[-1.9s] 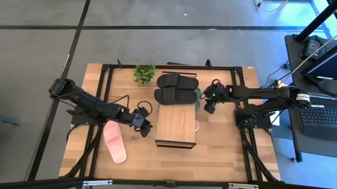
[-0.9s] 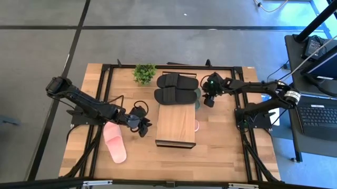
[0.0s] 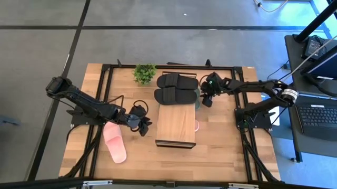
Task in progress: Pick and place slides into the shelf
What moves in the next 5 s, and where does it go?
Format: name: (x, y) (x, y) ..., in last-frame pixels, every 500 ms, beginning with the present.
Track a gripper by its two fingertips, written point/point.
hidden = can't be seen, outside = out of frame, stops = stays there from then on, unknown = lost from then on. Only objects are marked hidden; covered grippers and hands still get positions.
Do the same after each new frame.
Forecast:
pink slide: (114, 141) (114, 141) (114, 141) (114, 141) (114, 141) (114, 141) (114, 141) (114, 141) (114, 141) (116, 141) (122, 138)
robot's left gripper: (150, 120)/(152, 123) (148, 138)/(147, 142) (132, 132)/(133, 136) (117, 139)/(119, 143) (120, 144)/(122, 148) (118, 143)/(122, 150) (109, 133)/(115, 138) (107, 133)/(112, 139) (108, 133)/(113, 139) (108, 134)/(112, 137) (115, 139)/(115, 139)
robot's right gripper: (201, 96)/(202, 93) (203, 100)/(204, 97) (203, 106)/(204, 103) (202, 107)/(204, 104) (201, 106)/(202, 103) stops

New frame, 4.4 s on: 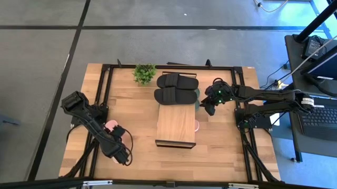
pink slide: (114, 141) (121, 139) (127, 137) (134, 134) (135, 132) stops
robot's left gripper: (108, 134)/(113, 138) (113, 138)/(114, 138) (119, 138)/(119, 138) (127, 131)/(127, 131) (128, 128)/(130, 128) (127, 127)/(132, 127) (124, 131)/(131, 132) (126, 132)/(132, 133) (127, 132)/(133, 132) (129, 131)/(136, 133) (114, 128)/(120, 129)

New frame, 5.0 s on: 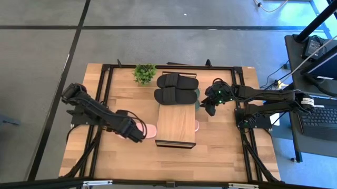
pink slide: (135, 131) (135, 131) (135, 131) (136, 132) (136, 133) (136, 135) (136, 135) (137, 136) (138, 136) (142, 136) (147, 136)
robot's left gripper: (114, 128)/(120, 129) (120, 118)/(127, 118) (133, 115)/(139, 115) (135, 118)/(141, 118) (137, 121)/(143, 122) (139, 124)/(145, 125) (134, 120)/(140, 121) (116, 125)/(121, 128) (107, 126)/(110, 132) (113, 129)/(115, 135) (119, 132)/(122, 137)

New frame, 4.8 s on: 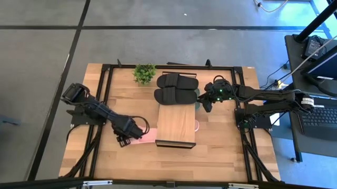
pink slide: (145, 135) (150, 136) (155, 137) (156, 137) (156, 137) (157, 137) (161, 138) (164, 139) stops
pink slide: (180, 125) (180, 124) (181, 123) (182, 122) (182, 122) (182, 122) (183, 122) stops
robot's left gripper: (118, 132)/(120, 137) (122, 132)/(124, 137) (131, 132)/(134, 137) (124, 128)/(126, 134) (121, 128)/(123, 134) (125, 132)/(128, 138) (132, 135)/(135, 141) (140, 140)/(143, 145) stops
robot's right gripper: (197, 100)/(198, 98) (197, 100)/(198, 98) (197, 100)/(198, 98) (208, 115)/(209, 112) (206, 122)/(206, 118) (202, 123)/(203, 120) (201, 125)/(201, 122) (201, 125)/(201, 122) (201, 126)/(201, 122) (208, 137)/(207, 134) (201, 148)/(201, 144)

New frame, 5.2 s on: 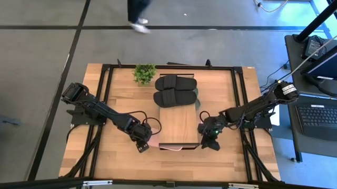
pink slide: (165, 140) (165, 140) (165, 140) (166, 140) (168, 142) (170, 143) (171, 144) stops
robot's left gripper: (141, 140)/(144, 145) (140, 143)/(142, 148) (146, 146)/(149, 151) (135, 130)/(138, 136) (138, 128)/(138, 135) (144, 132)/(144, 138) (149, 134)/(149, 140) (147, 135)/(147, 141) (151, 158)/(151, 165) (157, 166)/(157, 174) (160, 172)/(161, 180)
robot's right gripper: (202, 148)/(201, 145) (201, 147)/(200, 144) (200, 147)/(199, 144) (200, 147)/(199, 144) (199, 146)/(198, 143) (199, 146)/(198, 143) (198, 145)/(198, 142) (197, 145)/(197, 142) (197, 145)/(196, 142) (195, 143)/(195, 140) (193, 140)/(194, 137)

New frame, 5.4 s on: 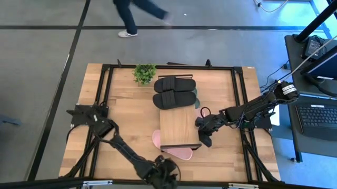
pink slide: (172, 145) (172, 145) (171, 139) (170, 137) stops
robot's left gripper: (174, 168)/(177, 175) (172, 157)/(176, 162) (172, 147)/(177, 151) (173, 145)/(178, 149) (173, 147)/(178, 150) (163, 162)/(167, 167) (136, 163)/(142, 168) (126, 154)/(130, 159) (129, 140)/(131, 146) (130, 125)/(132, 131) (142, 123)/(142, 129)
robot's right gripper: (194, 141)/(194, 138) (193, 140)/(193, 137) (193, 140)/(193, 136) (193, 141)/(193, 137) (193, 141)/(193, 138) (194, 141)/(194, 138) (202, 131)/(204, 127) (216, 118)/(217, 114) (212, 119)/(214, 115) (214, 118)/(215, 114) (213, 114)/(214, 110)

